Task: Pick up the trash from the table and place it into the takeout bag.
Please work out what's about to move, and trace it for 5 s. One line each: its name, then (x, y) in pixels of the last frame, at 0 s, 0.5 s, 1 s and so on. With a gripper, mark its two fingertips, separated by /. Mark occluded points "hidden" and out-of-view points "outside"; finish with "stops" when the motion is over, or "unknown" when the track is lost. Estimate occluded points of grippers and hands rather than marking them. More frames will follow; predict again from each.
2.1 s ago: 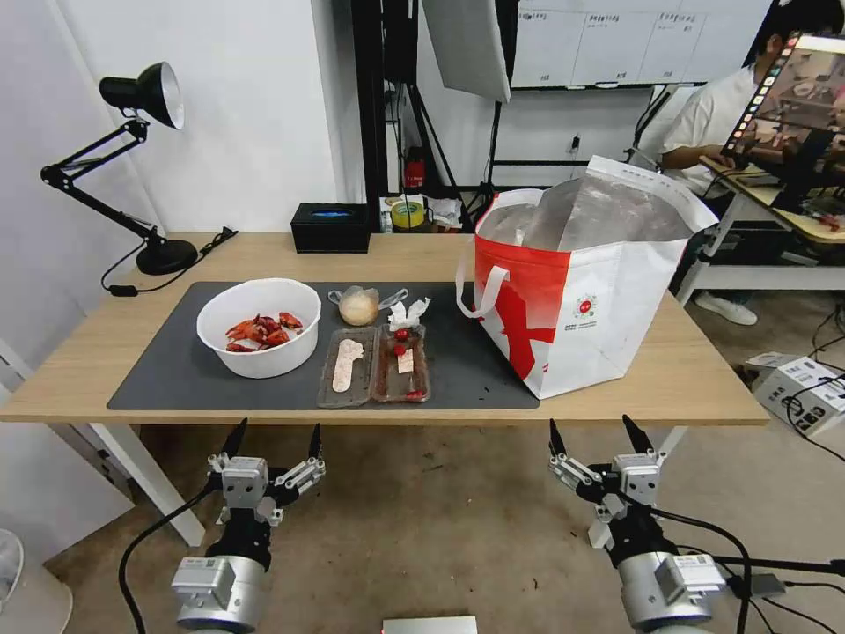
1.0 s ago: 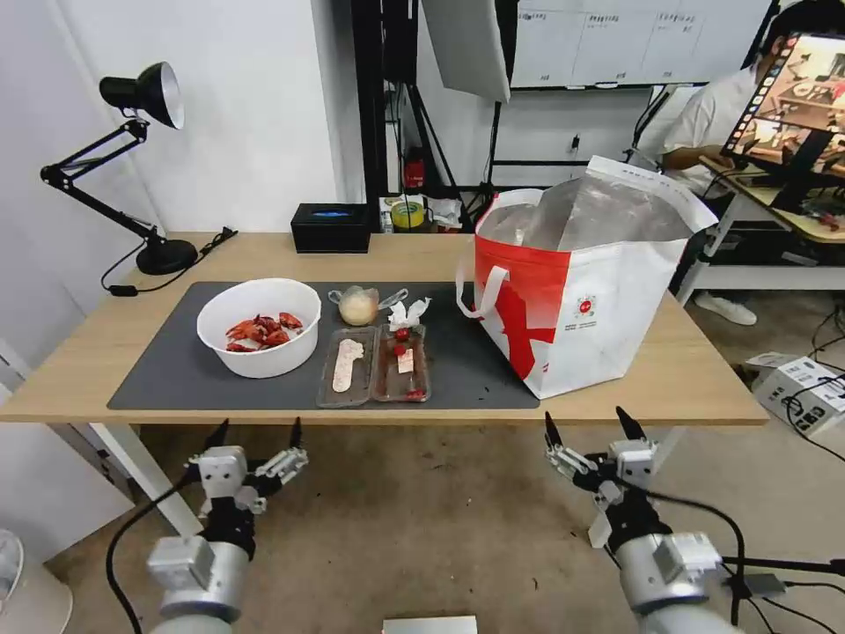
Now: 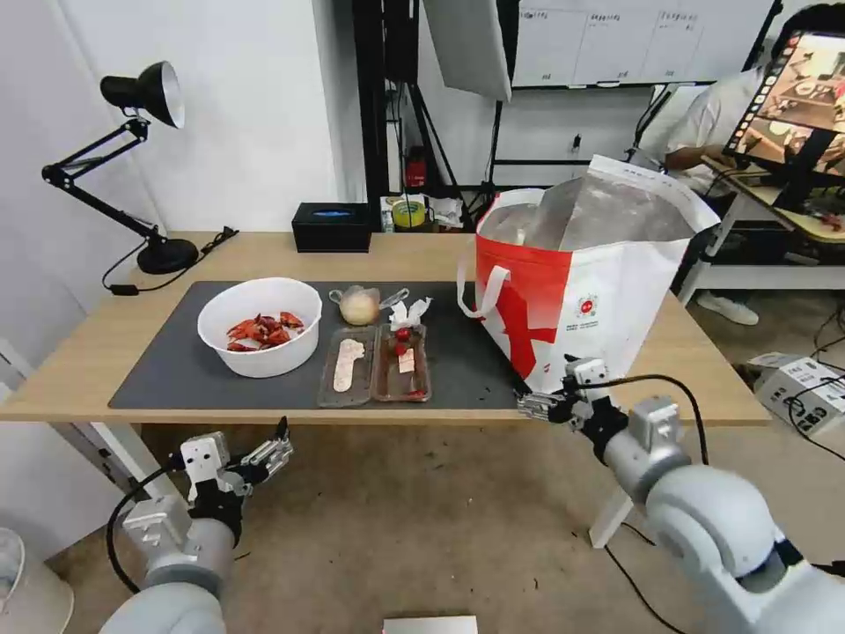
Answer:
robot's left gripper: (221, 435)/(285, 419) (226, 437)/(289, 419) (271, 433)/(316, 400) (320, 427)/(341, 380) (339, 419)/(360, 374) (347, 414)/(367, 370) (359, 412)/(378, 368) (364, 411)/(383, 367) (361, 407)/(379, 363) (355, 402)/(371, 358) (344, 386)/(356, 342)
robot's right gripper: (564, 362)/(508, 383) (559, 369)/(503, 388) (560, 370)/(504, 389) (560, 371)/(504, 389) (564, 372)/(508, 391) (566, 373)/(510, 391) (567, 376)/(511, 393) (569, 377)/(513, 394) stops

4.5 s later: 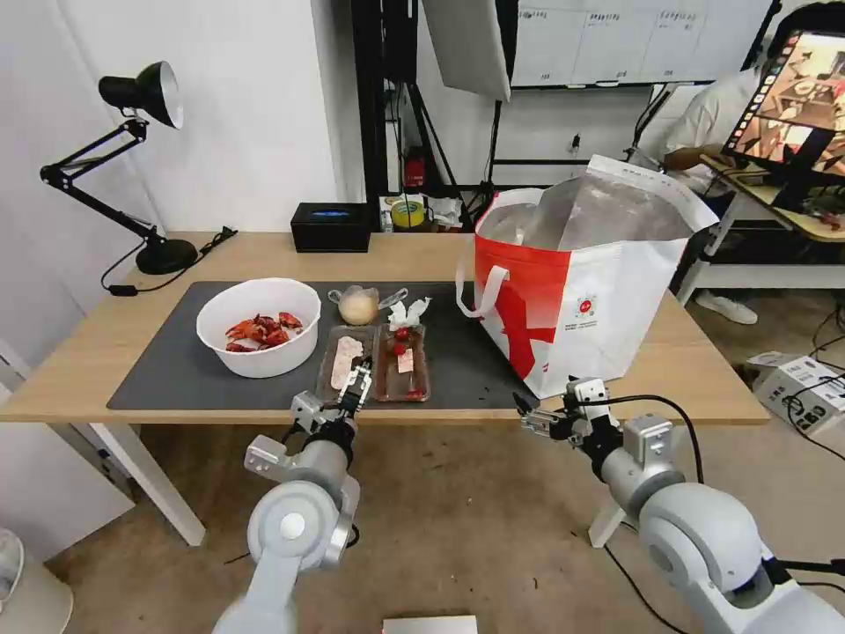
clear plastic clamshell box: (375, 365) (380, 363) (385, 361) (395, 359) stops
robot's left gripper: (355, 402)/(371, 358) (344, 386)/(356, 342) (335, 371)/(346, 326) (369, 366)/(385, 324) (382, 350)/(412, 319) (371, 338)/(407, 366) (399, 368)/(408, 376) (405, 376)/(406, 376) (398, 374)/(398, 374) (395, 378)/(395, 378) (393, 384)/(393, 384)
robot's right gripper: (572, 380)/(516, 397) (572, 380)/(516, 397) (574, 381)/(517, 398) (579, 384)/(522, 400) (593, 388)/(533, 404) (541, 370)/(492, 372) (497, 369)/(454, 366) (472, 354)/(432, 340) (443, 354)/(401, 338) (433, 354)/(388, 339) (422, 362)/(378, 345)

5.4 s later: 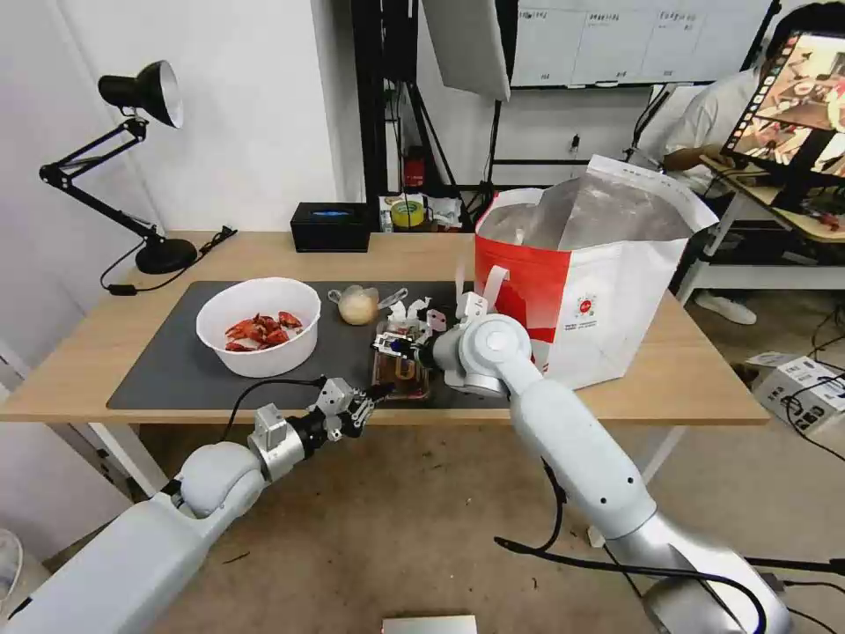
clear plastic clamshell box: (401, 361) (396, 362) (395, 364) (409, 347) (445, 278) (508, 164) (534, 189) (560, 214) hidden hidden hidden
robot's left gripper: (393, 385)/(394, 385) (388, 381)/(389, 381) (358, 373)/(359, 373) (307, 366)/(321, 373) (285, 388)/(326, 406) (283, 390)/(333, 412) (284, 388)/(334, 410) (290, 394)/(339, 415) (283, 382)/(333, 402) (238, 374)/(293, 390) (209, 398)/(267, 411)
robot's right gripper: (415, 366)/(373, 350) (408, 365)/(389, 358) (403, 364)/(402, 364) (419, 341)/(419, 341) (436, 259)/(436, 259) (554, 136)/(554, 136) (575, 170)/(575, 170) (582, 204)/(565, 193) (581, 189)/(536, 169) (504, 228)/(447, 247) (531, 334)/(472, 351)

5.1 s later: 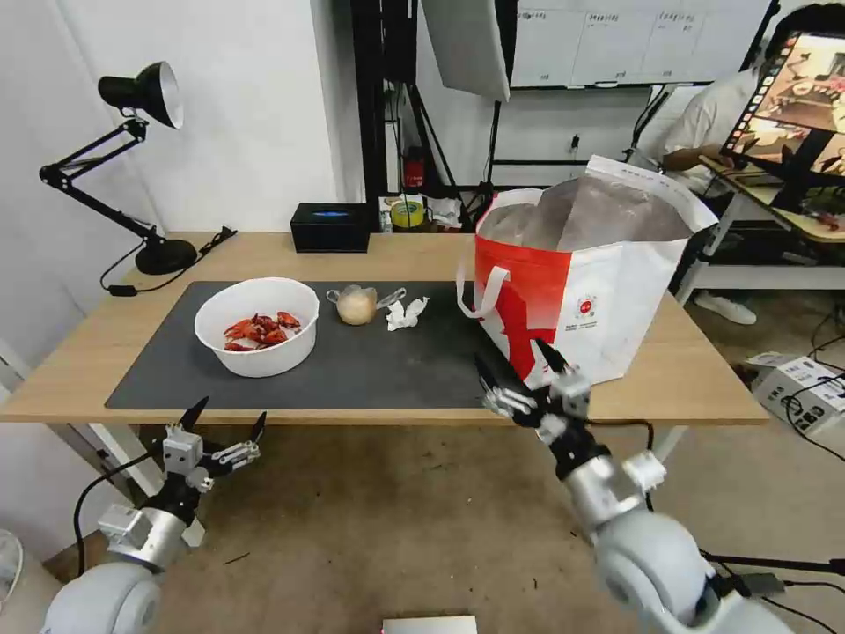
robot's left gripper: (204, 404)/(262, 417) (177, 430)/(236, 440) (186, 431)/(244, 440) (189, 429)/(247, 439) (196, 428)/(255, 439) (189, 429)/(249, 439) (185, 435)/(246, 444) stops
robot's right gripper: (542, 352)/(483, 369) (550, 410)/(493, 423) (548, 421)/(492, 433) (540, 412)/(485, 426) (470, 359)/(417, 377) (429, 314)/(379, 328) (423, 310)/(376, 317) (427, 316)/(382, 323) (422, 309)/(377, 315) (419, 308)/(379, 314) (412, 316)/(395, 318)

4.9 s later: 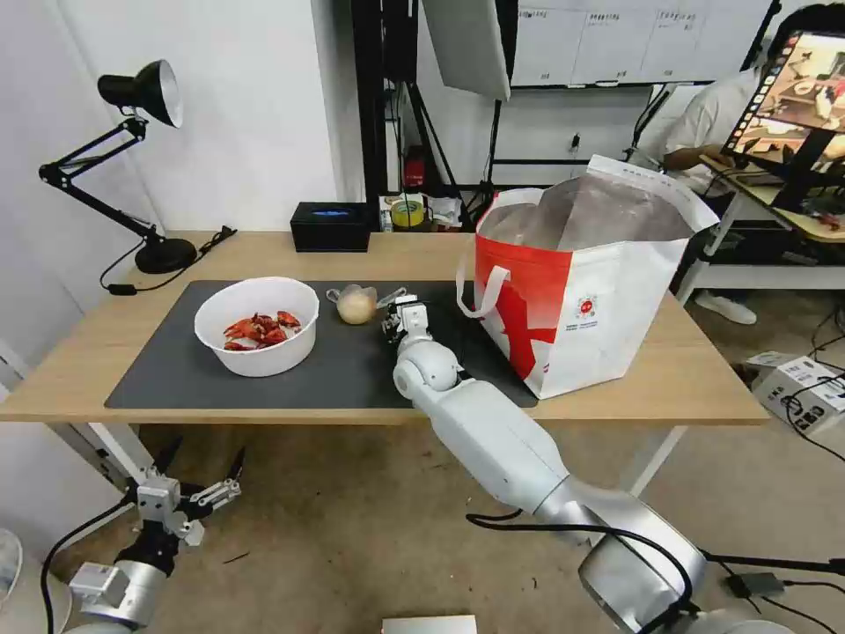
crumpled white tissue: (404, 309) (399, 297) (395, 258) (472, 204) (535, 160) (536, 179) (531, 203) (526, 204) (514, 201) hidden hidden
robot's left gripper: (182, 439)/(244, 448) (179, 436)/(242, 445) (179, 438)/(242, 448) (193, 440)/(255, 451) (200, 445)/(261, 456) (199, 444)/(261, 455) (196, 442)/(258, 454) (190, 442)/(253, 454) (191, 440)/(254, 452) (193, 437)/(257, 450) (186, 434)/(250, 445)
robot's right gripper: (414, 315)/(393, 318) (396, 306)/(396, 306) (390, 278)/(390, 278) (510, 172)/(510, 172) (531, 176)/(522, 175) (557, 179)/(515, 175) (576, 182)/(515, 178) (575, 206)/(520, 187) (562, 194)/(519, 160) (597, 186)/(541, 168) (578, 172)/(520, 166)

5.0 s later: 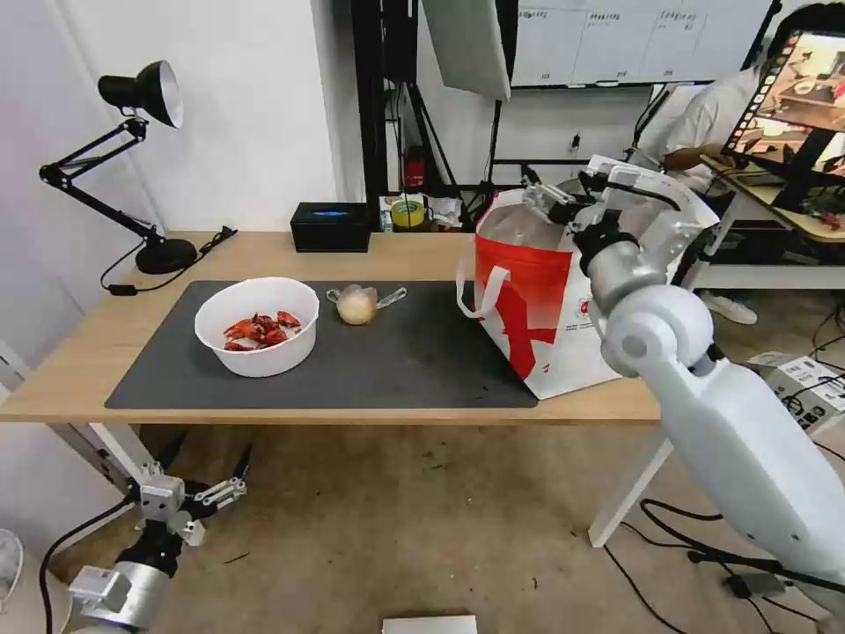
robot's left gripper: (186, 434)/(250, 445) (161, 434)/(229, 443) (147, 437)/(217, 446) (151, 440)/(220, 449) (158, 442)/(226, 452) (167, 434)/(233, 445) (170, 430)/(236, 442) (165, 434)/(231, 446) stops
robot's right gripper: (578, 172)/(520, 166) (550, 216)/(491, 245) (554, 367)/(498, 389) (559, 417)/(504, 433) (559, 416)/(505, 432) (539, 400)/(485, 416) (488, 332)/(438, 347) (431, 293)/(384, 306) (405, 286)/(361, 297) (384, 275)/(341, 288) (378, 287)/(338, 304)

